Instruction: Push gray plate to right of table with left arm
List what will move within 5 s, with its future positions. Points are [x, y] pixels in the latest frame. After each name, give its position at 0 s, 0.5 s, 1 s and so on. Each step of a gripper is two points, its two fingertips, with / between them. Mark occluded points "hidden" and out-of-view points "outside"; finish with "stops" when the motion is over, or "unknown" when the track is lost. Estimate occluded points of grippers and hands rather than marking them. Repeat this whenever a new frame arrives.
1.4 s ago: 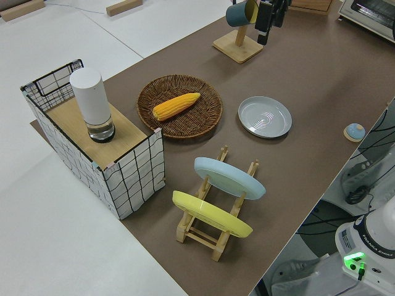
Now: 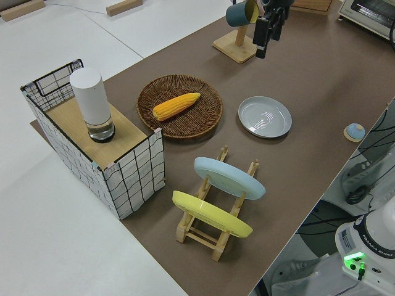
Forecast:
gray plate: [265, 117] [265, 117] [265, 117] [265, 117] [265, 117] [265, 117] [265, 116] [266, 114] [267, 112] [273, 107] [289, 95]
black robot gripper: [260, 57]/[275, 40] [254, 83]/[268, 65] [249, 108]/[261, 90] [248, 123]/[260, 105] [251, 132]/[262, 114] [254, 140]/[264, 122] [256, 139]/[263, 124] [258, 135]/[263, 125] [260, 131]/[262, 126] [266, 126]/[268, 121] [283, 113]/[285, 109]

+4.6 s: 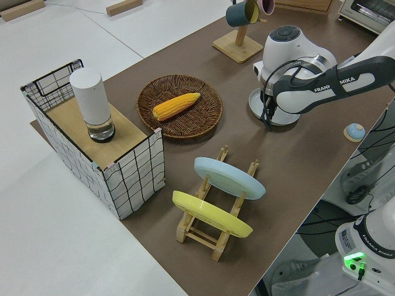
gray plate: [275, 106] [293, 92] [305, 82] [314, 73] [317, 68] stops
black robot gripper: [267, 125]/[269, 120] [287, 110]/[289, 106] [302, 99]/[303, 95] [313, 90]/[315, 86] [318, 85]/[320, 80] [315, 85]/[319, 76] [312, 85]/[318, 72] [301, 88]/[309, 72] [274, 96]/[283, 78] [262, 78]/[273, 60] [249, 61]/[264, 43]

